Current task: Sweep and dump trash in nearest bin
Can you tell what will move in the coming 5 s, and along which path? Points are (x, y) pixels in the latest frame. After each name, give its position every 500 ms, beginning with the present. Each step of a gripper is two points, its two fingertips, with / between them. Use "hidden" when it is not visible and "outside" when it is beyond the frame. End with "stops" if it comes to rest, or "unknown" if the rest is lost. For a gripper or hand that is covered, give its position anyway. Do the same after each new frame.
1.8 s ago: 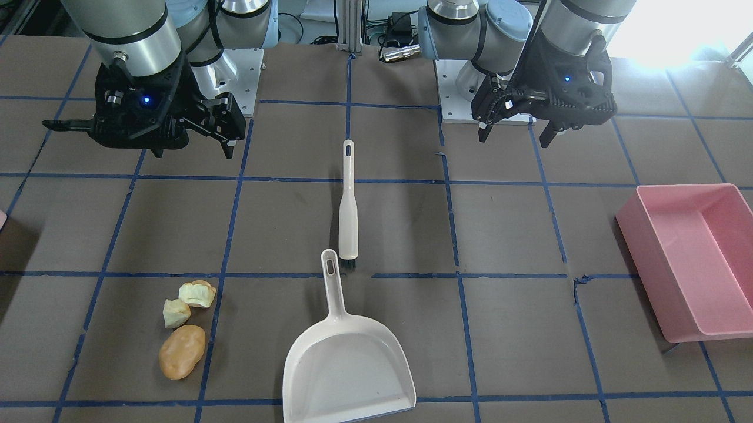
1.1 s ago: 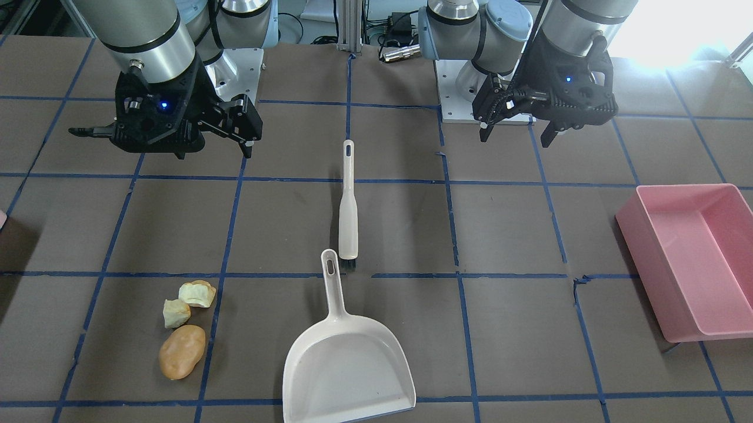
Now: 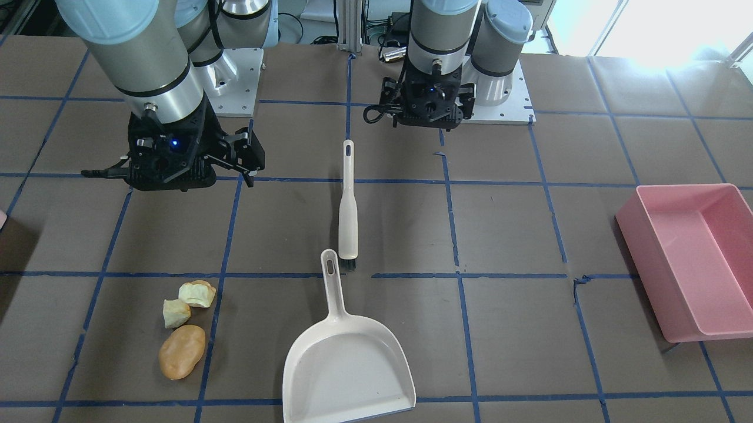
white hand brush with dark bristles: (348, 209) (348, 209) (348, 209) (348, 209) (348, 209) (347, 209) (343, 209) (339, 209) (343, 204) (392, 207) (443, 211)
robot's left gripper: (447, 129)/(399, 125) (386, 143)/(344, 143) (373, 162)/(334, 160) (369, 163)/(331, 159) (365, 162)/(329, 158) (359, 164)/(335, 162) (353, 164)/(342, 163) (353, 163)/(341, 162) (356, 157)/(345, 155) (375, 148)/(363, 148) (417, 146)/(404, 147)
robot's right gripper: (250, 182)/(191, 185) (252, 205)/(193, 212) (252, 221)/(193, 229) (257, 222)/(200, 231) (265, 228)/(208, 238) (266, 228)/(210, 239) (266, 228)/(210, 239) (267, 228)/(211, 239) (267, 226)/(213, 239) (272, 227)/(219, 239) (295, 230)/(245, 241)

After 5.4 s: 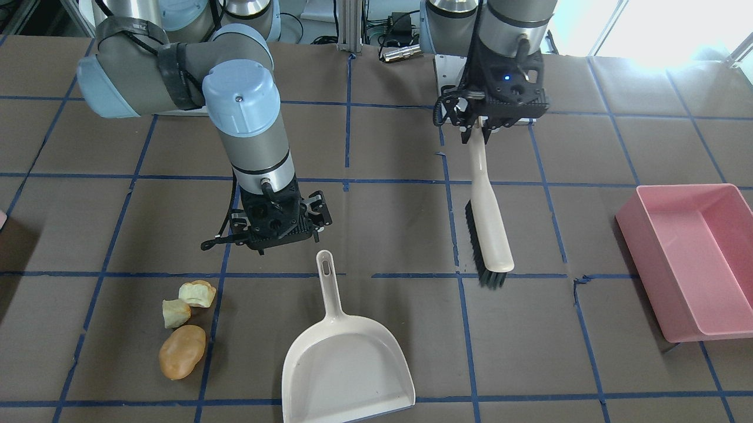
white hand brush with dark bristles: (487, 214) (505, 210) (517, 208) stops
robot's left gripper: (477, 141)/(462, 140) (516, 135)/(500, 134) (514, 130)/(499, 129) stops
robot's right gripper: (315, 239)/(266, 251) (351, 260)/(306, 270) (348, 268)/(303, 277) (349, 264)/(307, 272) (346, 265)/(308, 272) (341, 269)/(310, 275) (341, 270)/(313, 276) (342, 268)/(315, 274) (338, 269)/(318, 274) (334, 271)/(319, 275) (331, 272)/(315, 277)

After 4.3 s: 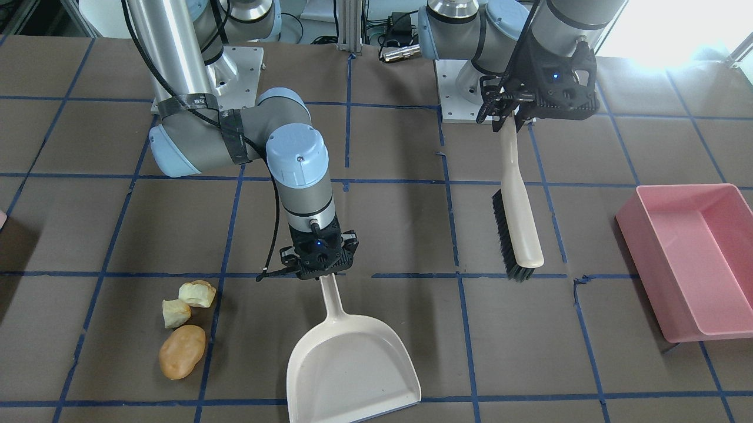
white hand brush with dark bristles: (516, 207) (518, 205) (519, 203) (519, 202) (519, 202) (519, 201) (519, 201) (521, 201) (521, 201) (521, 201) (482, 206)
white dustpan: (351, 357) (342, 357) (333, 356) (278, 349) (206, 337) (131, 325) (69, 313) (73, 299) (79, 298) (86, 310) (91, 313)
robot's right gripper: (334, 271)/(319, 275) (333, 273)/(317, 277) (317, 267)/(300, 273) (257, 254)/(239, 261) (159, 237)/(138, 245) (47, 231)/(26, 243) outside outside outside outside outside

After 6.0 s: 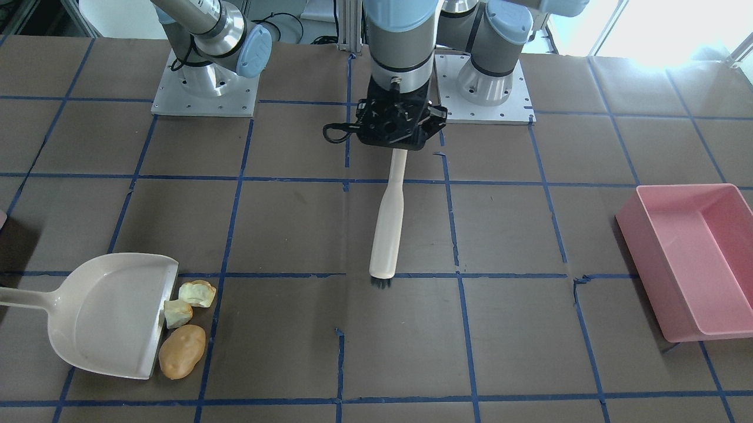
white hand brush with dark bristles: (389, 219) (311, 245) (250, 263) (245, 264) (238, 268) (232, 273) (227, 277) (221, 281) (217, 285) stops
robot's left gripper: (407, 146)/(392, 145) (315, 188)/(301, 186) (268, 200)/(256, 200) (246, 205)/(233, 208) (235, 213)/(222, 216) (222, 217)/(210, 221) (217, 220)/(204, 225) (208, 226)/(195, 231) stops

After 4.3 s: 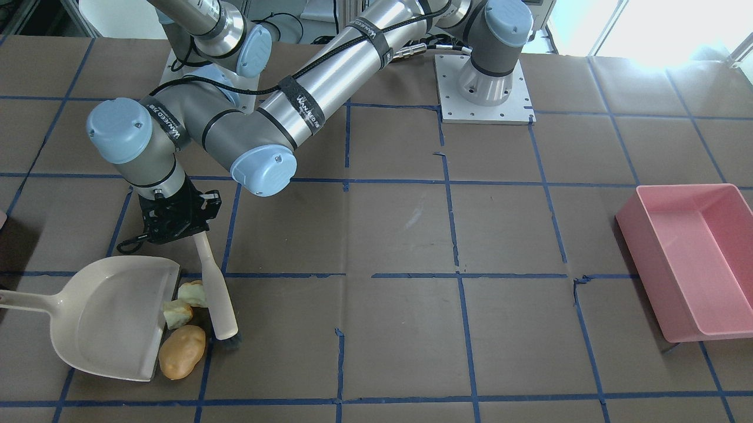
white hand brush with dark bristles: (215, 287) (216, 285) (216, 284) (218, 282) (221, 280) (210, 285) (193, 287) (175, 287) (163, 282) (153, 277) (143, 271)
brown potato: (182, 351) (182, 351) (182, 351) (182, 351) (182, 351) (182, 351) (169, 354) (151, 359) (132, 355) (112, 349) (93, 343)
larger pale bread chunk: (194, 294) (194, 294) (194, 294) (194, 294) (194, 294) (187, 295) (176, 297) (164, 297) hidden hidden hidden
smaller pale bread chunk: (178, 313) (179, 313) (180, 313) (180, 313) (180, 313) (177, 314) (164, 319) (147, 324) hidden hidden hidden

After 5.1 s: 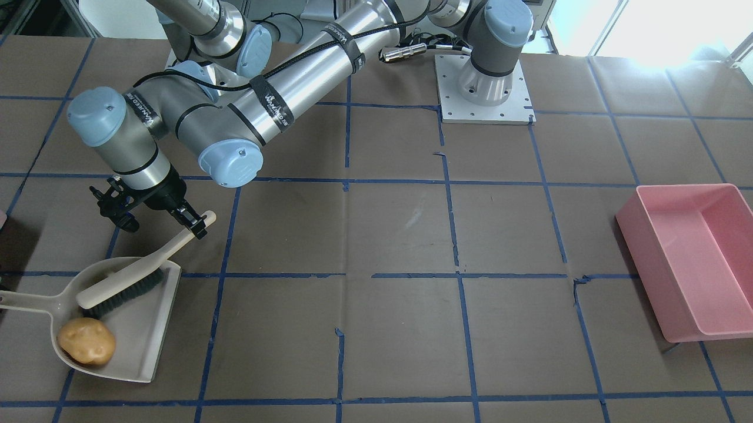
white hand brush with dark bristles: (140, 269) (139, 261) (141, 255) (148, 253) (207, 233) (270, 212) (312, 200) (327, 200) (341, 200) (345, 202) (349, 205)
white dustpan: (104, 317) (107, 319) (109, 321) (107, 323) (75, 324) (41, 324) (21, 324) hidden hidden hidden hidden
brown potato: (87, 341) (91, 338) (94, 336) (92, 336) (57, 329) (21, 322) (0, 318) hidden hidden hidden hidden
larger pale bread chunk: hidden hidden (137, 283) (136, 284) (105, 282) (72, 279) (53, 277) hidden hidden hidden hidden
smaller pale bread chunk: hidden hidden (108, 295) hidden hidden hidden (16, 282) hidden hidden hidden hidden
robot's left gripper: (203, 236)/(196, 230) (203, 232)/(197, 225) (211, 221)/(204, 213) (221, 215)/(213, 207) (272, 189)/(261, 183) (325, 160)/(313, 156) (345, 138)/(333, 136) (356, 134)/(345, 133) (357, 141)/(346, 140) (358, 147)/(346, 147) (357, 151)/(345, 151)
robot's right gripper: (8, 294)/outside (13, 296)/(5, 313) (17, 296)/(9, 313) (15, 296)/(7, 313) (2, 294)/outside outside outside outside outside outside outside

